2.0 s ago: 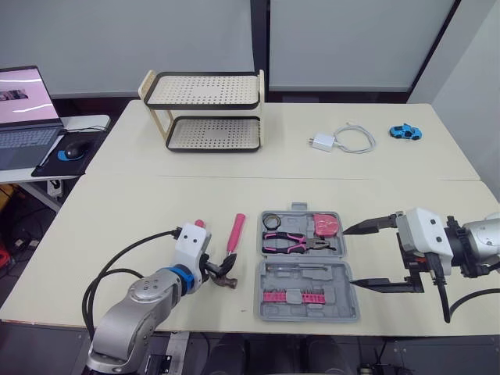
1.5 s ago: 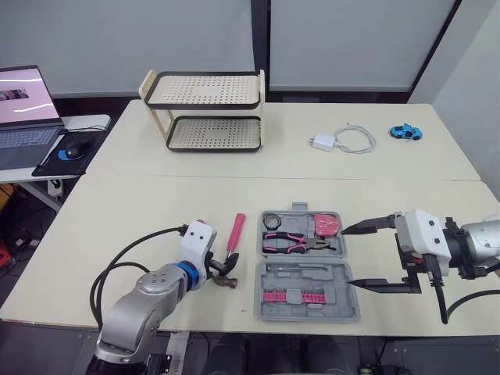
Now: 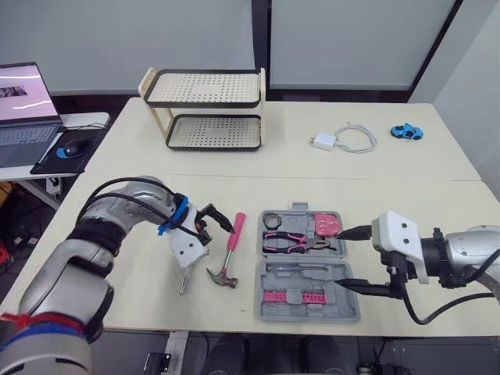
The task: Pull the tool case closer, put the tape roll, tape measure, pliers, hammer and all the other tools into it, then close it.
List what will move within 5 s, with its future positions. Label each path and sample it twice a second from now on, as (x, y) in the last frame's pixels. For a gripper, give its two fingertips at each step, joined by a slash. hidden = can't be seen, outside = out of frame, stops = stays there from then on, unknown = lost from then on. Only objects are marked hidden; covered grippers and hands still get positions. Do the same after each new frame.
pink-handled claw hammer: (229, 253) (226, 253) (225, 253) (225, 253) (222, 247) (218, 239) (210, 233) (188, 237) (187, 260) (214, 255) (213, 251)
left gripper: (235, 233)/(200, 252) (239, 252)/(201, 257) (240, 266)/(201, 264) (239, 268)/(201, 265) (232, 264)/(203, 262) (222, 258)/(206, 258) (214, 252)/(209, 254) (212, 247)/(209, 252) (212, 256)/(211, 263) (234, 235)/(238, 240) (222, 224)/(227, 227)
right gripper: (335, 237)/(334, 281) (333, 242)/(331, 286) (332, 245)/(330, 290) (333, 245)/(330, 290) (333, 245)/(331, 290) (334, 245)/(331, 290) (334, 245)/(331, 290) (333, 242)/(330, 288) (329, 244)/(327, 291) (324, 247)/(323, 294) (320, 243)/(318, 291)

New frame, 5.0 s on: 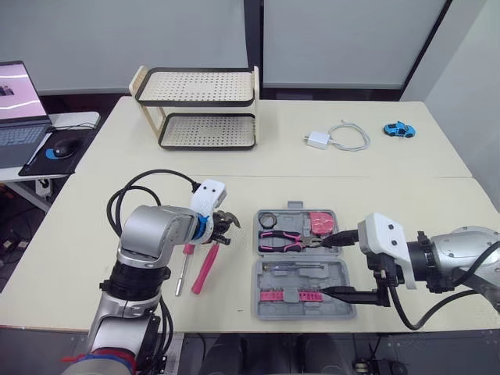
pink-handled claw hammer: (213, 251) (221, 253) (225, 253) stops
left gripper: (222, 224)/(227, 227) (227, 227)/(233, 230) (227, 227)/(241, 230) (179, 241)/(198, 252) (130, 256)/(156, 273) (129, 261)/(157, 276) (139, 264)/(165, 283) (145, 267)/(170, 290) (166, 257)/(192, 276) (191, 244)/(219, 256) (216, 231)/(245, 237)
right gripper: (320, 243)/(318, 291) (317, 242)/(316, 288) (318, 243)/(317, 290) (354, 239)/(352, 284) (391, 236)/(387, 279) (399, 231)/(393, 272) (397, 226)/(391, 268) (394, 224)/(388, 267) (375, 222)/(370, 266) (353, 220)/(348, 266) (330, 217)/(327, 266)

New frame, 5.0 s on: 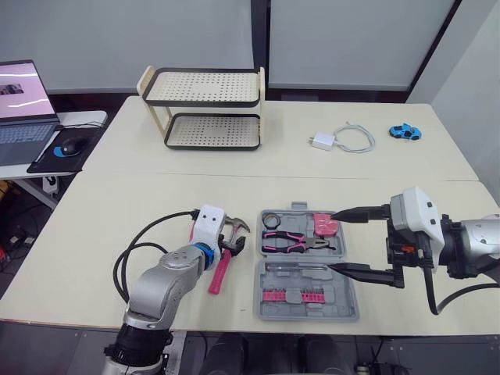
pink-handled claw hammer: (227, 253) (226, 253) (236, 253) (261, 256) (282, 265) (300, 277) (307, 282) stops
left gripper: (216, 231)/(245, 237) (226, 233)/(240, 237) (245, 238)/(251, 242) (280, 248)/(284, 253) (305, 260)/(306, 266) (321, 273)/(322, 280) (330, 278)/(330, 287) (334, 275)/(334, 291) (321, 279)/(323, 285) (314, 277)/(314, 280) (311, 280)/(311, 283)
right gripper: (330, 217)/(327, 266) (330, 220)/(327, 268) (339, 228)/(336, 275) (360, 245)/(356, 291) (371, 256)/(367, 302) (377, 263)/(373, 310) (379, 266)/(374, 312) (379, 266)/(374, 312) (376, 260)/(371, 306) (374, 259)/(368, 305) (373, 259)/(367, 304)

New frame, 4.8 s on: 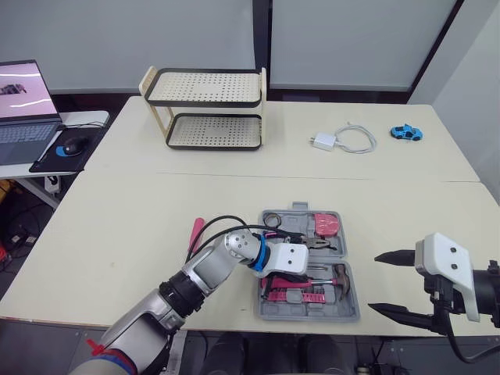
left gripper: (310, 277)/(310, 281) (312, 283)/(312, 287) (302, 246)/(302, 251) (218, 250)/(226, 266) (134, 253)/(150, 282) (117, 250)/(134, 280) (114, 252)/(135, 278) (122, 250)/(148, 269) (133, 246)/(163, 257) (151, 243)/(185, 248) (180, 240)/(215, 241)
right gripper: (373, 259)/(367, 305) (373, 259)/(367, 304) (376, 244)/(368, 288) (391, 232)/(385, 277) (406, 221)/(403, 265) (389, 219)/(389, 264) (387, 225)/(389, 269) (374, 223)/(377, 269) (355, 220)/(360, 267) (342, 218)/(347, 266) (334, 219)/(341, 267)

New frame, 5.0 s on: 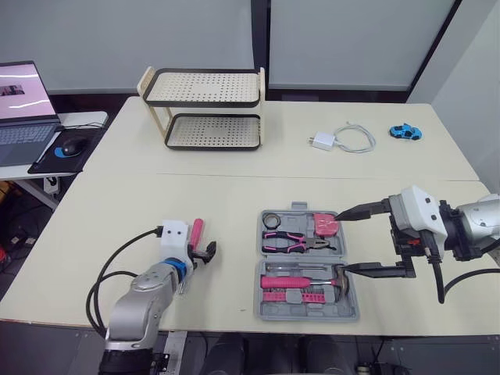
pink-handled screwdriver: (192, 253) (195, 258) (212, 259) (214, 260) (213, 260) (214, 260) (213, 261) (210, 262) (209, 261) (211, 260) (209, 256)
left gripper: (180, 240)/(215, 241) (192, 248)/(204, 249) (210, 248)/(219, 251) (212, 249)/(224, 251) (194, 245)/(225, 252) (186, 227)/(204, 254) (192, 226)/(184, 260) (210, 238)/(180, 257) (219, 245)/(190, 252) (218, 248)/(201, 251) (215, 247)/(204, 248)
right gripper: (334, 219)/(341, 267) (334, 221)/(341, 270) (334, 223)/(341, 273) (337, 223)/(344, 273) (340, 223)/(347, 273) (330, 227)/(332, 275) (325, 230)/(323, 276) (322, 235)/(319, 279) (321, 240)/(317, 284) (321, 246)/(317, 290) (320, 248)/(316, 293)

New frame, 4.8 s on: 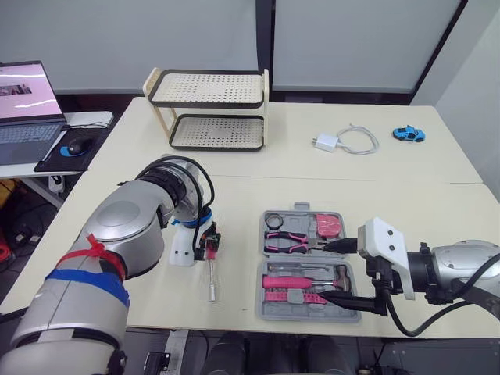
pink-handled screwdriver: (211, 259) (207, 252) (203, 245) (197, 239) (188, 237) (187, 238) (190, 239) (191, 244) (195, 248) (198, 252) (200, 253)
left gripper: (216, 249)/(205, 250) (212, 243)/(202, 246) (207, 237)/(198, 242) (200, 231)/(191, 237) (191, 229)/(182, 233) (192, 231)/(182, 234) (194, 232)/(185, 238) (191, 239)/(187, 248) (193, 245)/(195, 253) (195, 251)/(202, 258) (193, 248)/(207, 258)
right gripper: (321, 248)/(317, 294) (318, 247)/(313, 292) (314, 246)/(309, 290) (311, 245)/(305, 289) (309, 245)/(303, 289) (307, 245)/(301, 288) (304, 245)/(297, 288) (300, 243)/(294, 286) (297, 241)/(291, 283) (294, 239)/(289, 280) (295, 238)/(288, 279)

